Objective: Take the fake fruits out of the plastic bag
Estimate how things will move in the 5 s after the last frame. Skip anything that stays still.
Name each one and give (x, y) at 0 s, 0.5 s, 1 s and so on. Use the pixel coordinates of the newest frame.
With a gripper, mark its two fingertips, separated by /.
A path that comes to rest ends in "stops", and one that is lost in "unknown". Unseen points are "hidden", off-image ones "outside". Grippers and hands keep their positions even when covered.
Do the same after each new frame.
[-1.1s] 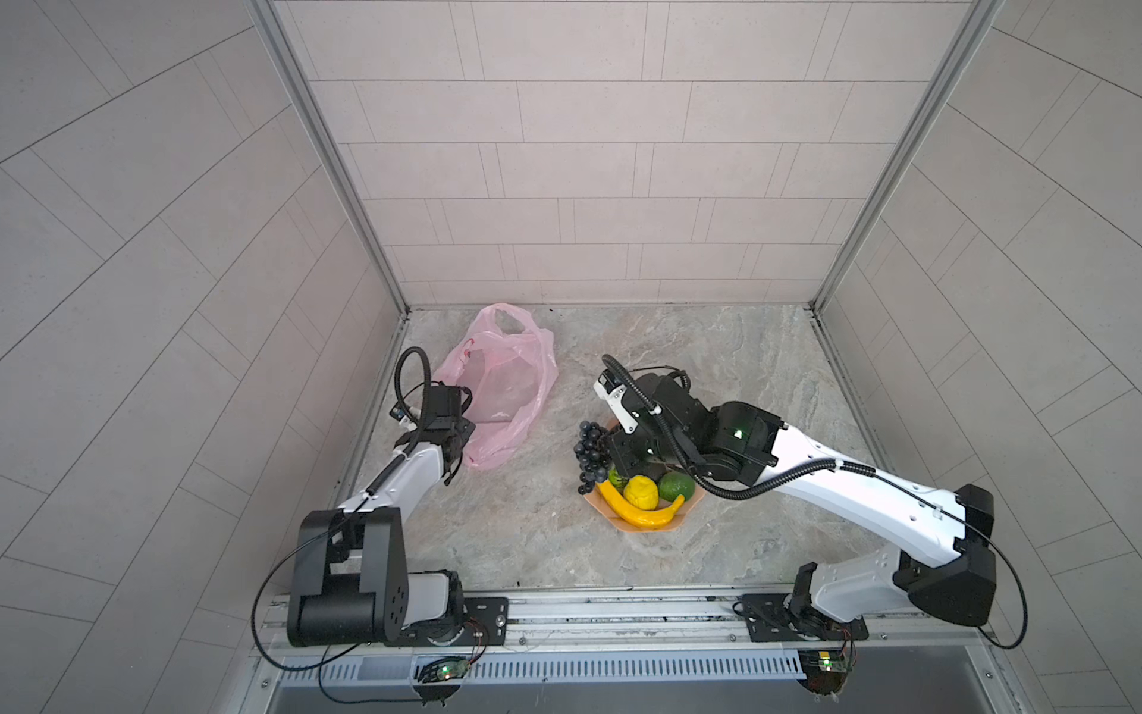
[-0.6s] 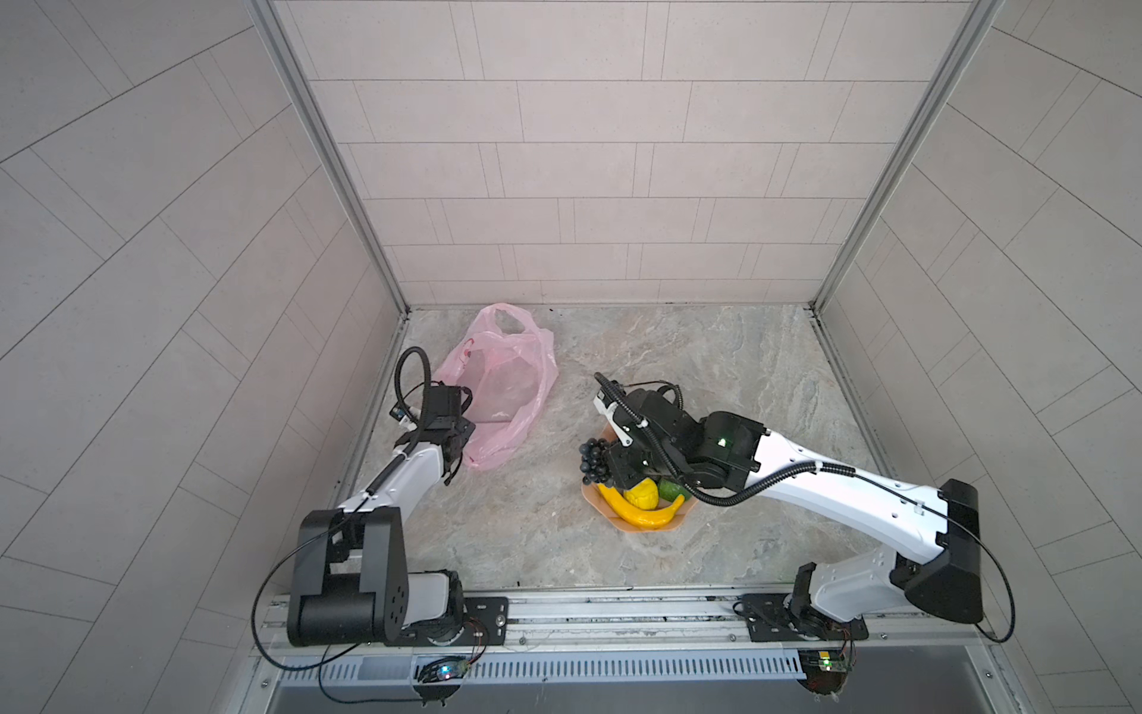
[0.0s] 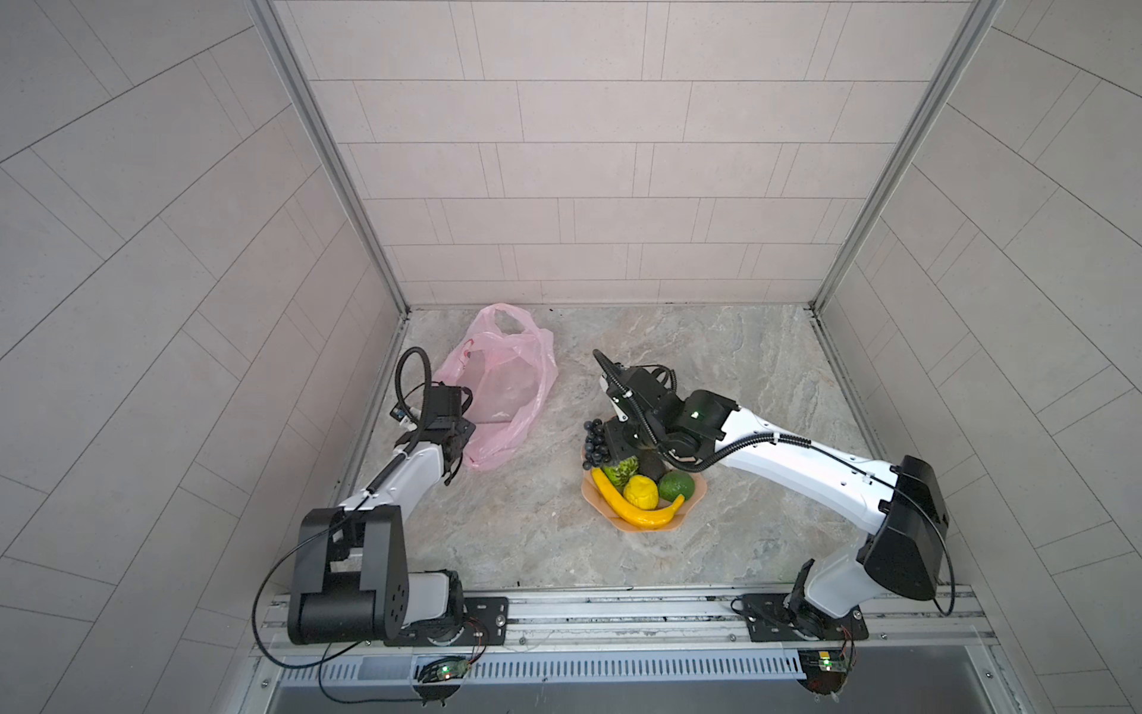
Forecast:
dark grape bunch: (598, 444) (605, 440) (616, 444) stops
pink plastic bag: (498, 384) (498, 384) (498, 384) (499, 384) (505, 380) (538, 362) (583, 343) (618, 334) stops
left gripper: (468, 418)/(473, 425) (468, 418)/(473, 425) (468, 418)/(473, 425) (469, 418)/(474, 425) (473, 416)/(478, 423) (500, 383)/(505, 390) (539, 350)/(544, 357) (570, 329)/(574, 336) (575, 318)/(579, 332) (552, 341)/(556, 363) (517, 392)/(521, 417)
right gripper: (605, 430)/(608, 443) (618, 423)/(622, 437) (641, 434)/(644, 446) (641, 431)/(644, 446) (646, 428)/(651, 453) (677, 430)/(688, 462) (705, 443)/(716, 478) (724, 456)/(733, 493) (725, 460)/(734, 496) (707, 471)/(713, 501) (680, 488)/(681, 509)

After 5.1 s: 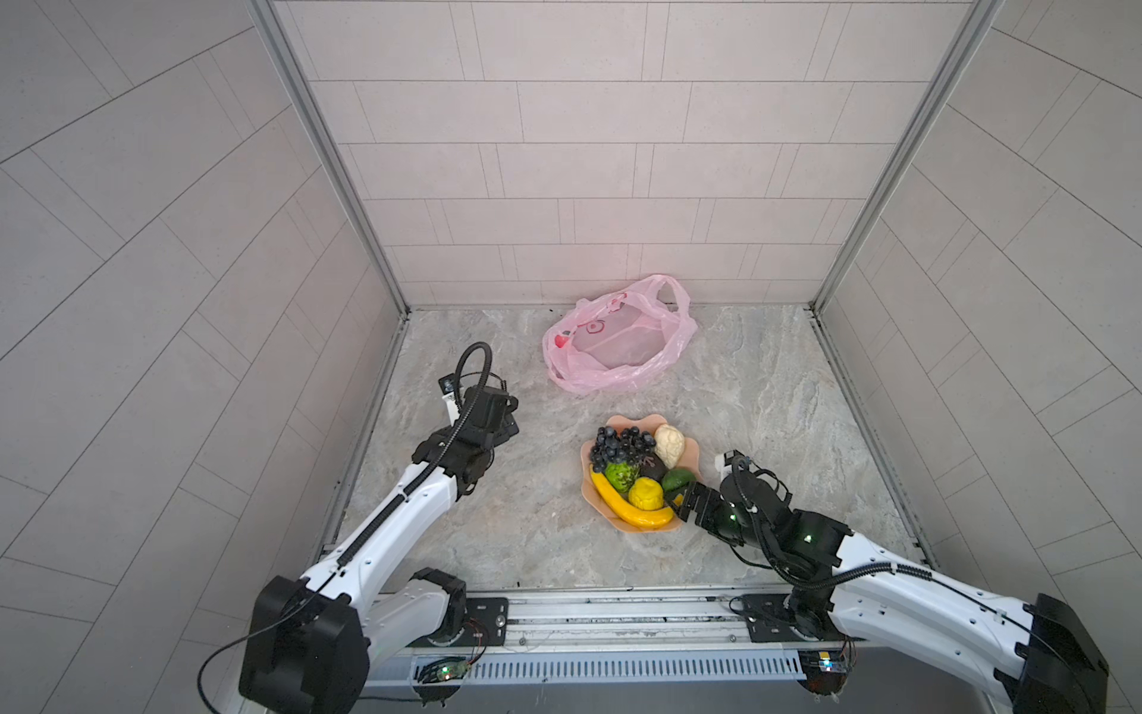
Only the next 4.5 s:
peach scalloped fruit bowl: (642, 473) (633, 467) (625, 462) stops
left gripper: (510, 402)/(514, 428) (513, 401)/(514, 428) (515, 400)/(514, 428) (505, 404)/(508, 425) (493, 409)/(501, 421) (460, 419)/(480, 425) (419, 429)/(446, 429) (423, 421)/(449, 419) stops
right gripper: (674, 491)/(674, 511) (657, 481)/(657, 501) (640, 471)/(639, 491) (664, 463)/(669, 490) (698, 455)/(710, 491) (746, 414)/(742, 446) (741, 408)/(739, 434) stops

